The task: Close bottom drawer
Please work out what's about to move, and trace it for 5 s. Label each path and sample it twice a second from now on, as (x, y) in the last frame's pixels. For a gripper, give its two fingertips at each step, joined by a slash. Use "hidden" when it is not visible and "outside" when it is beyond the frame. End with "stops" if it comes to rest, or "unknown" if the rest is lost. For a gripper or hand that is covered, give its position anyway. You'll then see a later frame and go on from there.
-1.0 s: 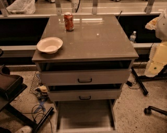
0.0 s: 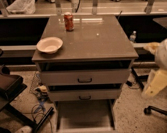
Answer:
white robot gripper with yellow fingers: (144, 48)/(143, 96) (133, 70)/(133, 117) (120, 91)/(118, 132) (118, 89)/(114, 129) (119, 92)/(113, 130) (121, 96)/(114, 132) (124, 104)/(118, 132) (125, 116)/(121, 132) (123, 129)/(121, 132) outside outside

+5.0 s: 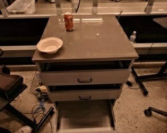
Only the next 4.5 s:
grey drawer with black handle: (85, 118) (85, 118) (85, 118) (85, 118) (85, 117) (85, 116) (85, 112) (85, 111) (85, 109) (85, 106)
white robot gripper with yellow fingers: outside outside outside outside outside (102, 131)/(102, 132) (99, 124)/(99, 126) (98, 123)/(98, 124) (97, 121)/(97, 123) (97, 119)/(97, 121)

